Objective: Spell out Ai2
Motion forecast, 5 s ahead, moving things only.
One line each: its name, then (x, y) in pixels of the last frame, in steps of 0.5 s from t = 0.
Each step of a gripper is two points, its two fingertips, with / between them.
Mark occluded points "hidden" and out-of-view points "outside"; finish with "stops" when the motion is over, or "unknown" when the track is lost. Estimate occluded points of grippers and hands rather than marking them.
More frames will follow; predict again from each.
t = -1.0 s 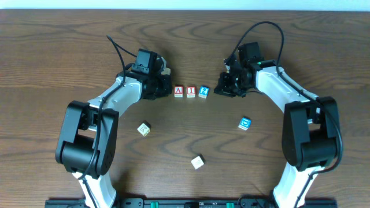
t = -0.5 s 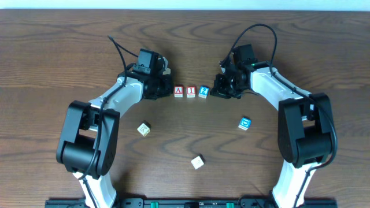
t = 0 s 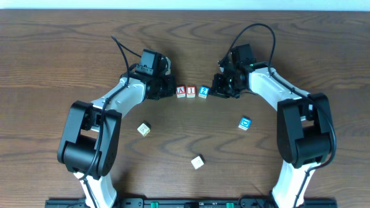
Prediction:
robot's left gripper: (175, 89)/(176, 89) (175, 91)/(176, 91) (176, 88)/(176, 88) (177, 89)/(177, 88) (173, 92)/(174, 92) (154, 87)/(155, 87) (128, 156)/(129, 157) (118, 152)/(143, 153) (102, 138)/(128, 133) (81, 134)/(111, 129) (87, 140)/(116, 136)
robot's right gripper: (210, 93)/(210, 93) (209, 92)/(209, 92) (208, 91)/(208, 91) (205, 92)/(205, 92) (210, 95)/(210, 95) (232, 82)/(232, 82) (256, 149)/(259, 149) (245, 154)/(274, 153) stops

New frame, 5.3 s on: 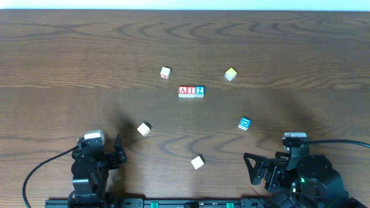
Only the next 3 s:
robot's right gripper: (245, 154)/(274, 153) (245, 154)/(274, 154) (251, 135)/(283, 132) (261, 139)/(293, 139) (253, 146)/(282, 144) stops

